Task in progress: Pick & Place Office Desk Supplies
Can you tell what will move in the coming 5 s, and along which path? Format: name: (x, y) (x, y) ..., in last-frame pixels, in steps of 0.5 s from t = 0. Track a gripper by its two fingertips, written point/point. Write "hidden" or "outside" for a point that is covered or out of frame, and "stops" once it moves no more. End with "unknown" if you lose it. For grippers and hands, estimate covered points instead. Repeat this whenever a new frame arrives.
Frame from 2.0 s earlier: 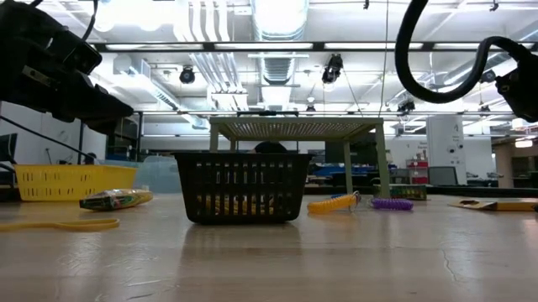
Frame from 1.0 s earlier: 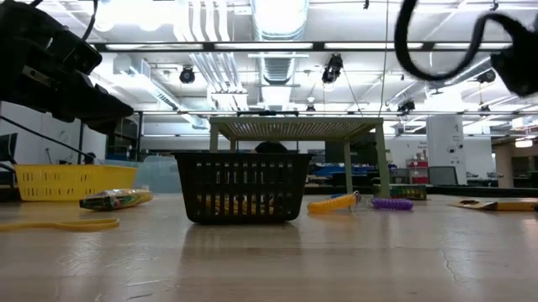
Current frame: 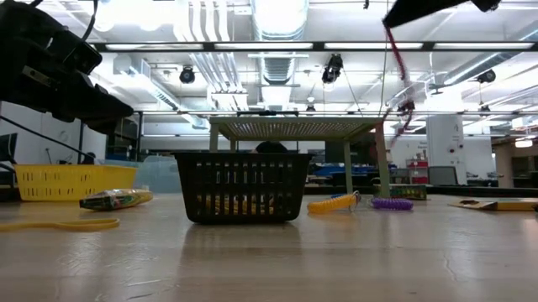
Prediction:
red cord: (401, 95) (348, 94) (294, 77) (265, 107) (258, 144) (265, 159) (262, 166) (260, 177) (256, 191) (253, 200) (252, 202)
robot's right gripper: (387, 24)/(387, 24) (348, 17)/(348, 17) outside (259, 13)/(259, 13) (262, 87)/(262, 87) (264, 105)/(264, 105) (250, 119)/(250, 119) (242, 133)/(242, 133) (247, 139)/(248, 142) (238, 128)/(244, 139) (244, 62)/(247, 74)

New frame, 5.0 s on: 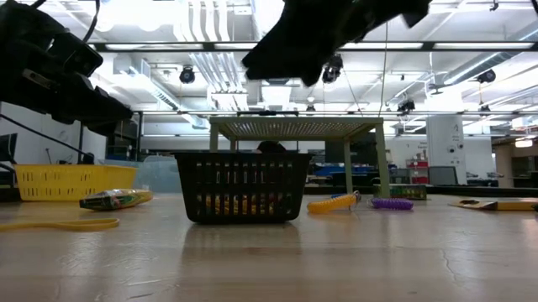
robot's left gripper: (131, 116)/(129, 115) (131, 116)/(129, 115) (131, 116)/(129, 115) (131, 116)/(129, 115) (131, 116)/(129, 115) (131, 117)/(129, 115) (134, 118)/(133, 116) (118, 134)/(118, 132) (161, 113)/(162, 112) (201, 149)/(202, 148) (210, 183)/(210, 186)
robot's right gripper: (244, 62)/(247, 74) (341, 19)/(335, 32) (399, 14)/(392, 25) (408, 23)/(399, 34) stops

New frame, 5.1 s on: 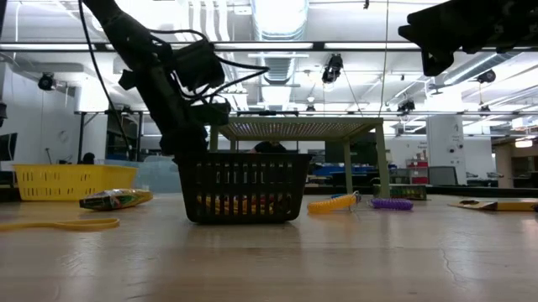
red cord: hidden hidden hidden hidden hidden (191, 91) (205, 92) (227, 124) (235, 157) (235, 176) (235, 185)
robot's left gripper: (211, 186)/(212, 188) (206, 197)/(207, 200) (204, 199)/(205, 202) (204, 200)/(204, 200) (205, 172)/(205, 172) (209, 87)/(209, 87) (209, 51)/(209, 51) (228, 97)/(228, 97) (228, 163)/(228, 163) (230, 155)/(230, 156) (226, 148)/(226, 148)

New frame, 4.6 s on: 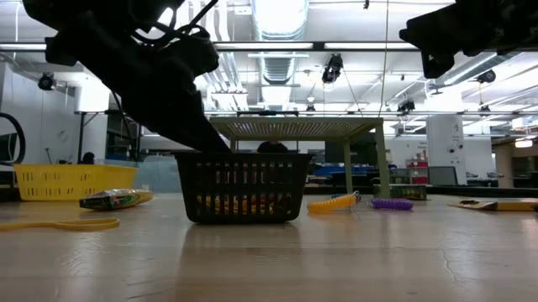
large yellow rubber band: (55, 225) (55, 225) (55, 225) (55, 225) (55, 225) (55, 225) (55, 225) (56, 224) (57, 222) (56, 189) (95, 113)
robot's left gripper: (229, 156)/(230, 156) (218, 133)/(219, 131) (174, 92)/(173, 80) (136, 116)/(136, 102) (108, 165)/(105, 155) (85, 194)/(68, 193) (56, 212)/(29, 216) (56, 221)/(37, 226) (54, 222)/(53, 223) (64, 189)/(64, 189) (116, 90)/(116, 90)

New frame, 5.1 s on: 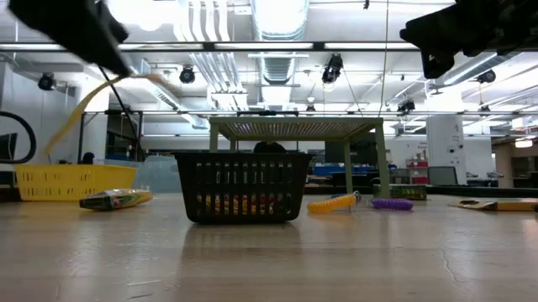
large yellow rubber band: (105, 96) (158, 115) (212, 133) (233, 161) (234, 174) (234, 180) stops
robot's left gripper: (132, 73)/(132, 73) (206, 62)/(206, 62) (233, 95)/(233, 95) (225, 150)/(225, 150) (223, 156)/(223, 156) (222, 156)/(222, 157) (219, 133)/(219, 132) (174, 135)/(172, 134) (135, 143)/(132, 143) (158, 98)/(162, 95) (167, 121)/(174, 120)

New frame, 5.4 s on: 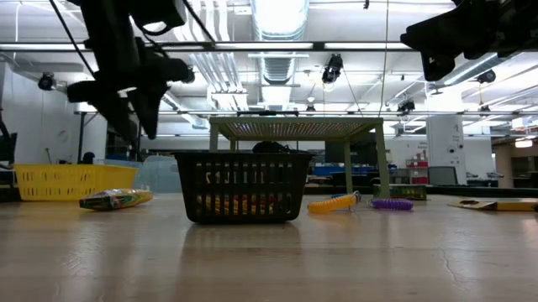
colorful stationery packet: (116, 199) (116, 199) (116, 199) (116, 199) (117, 197) (133, 177) (149, 129) (147, 120) (147, 143) (148, 164) (150, 168)
robot's left gripper: (131, 142)/(153, 139) (118, 156)/(148, 150) (111, 193)/(143, 190) (109, 205)/(139, 205) (113, 205)/(134, 205) (134, 187)/(148, 186) (153, 124)/(166, 120) (147, 119)/(159, 118) (147, 143)/(158, 143) (146, 165)/(157, 167) (147, 172)/(158, 173)

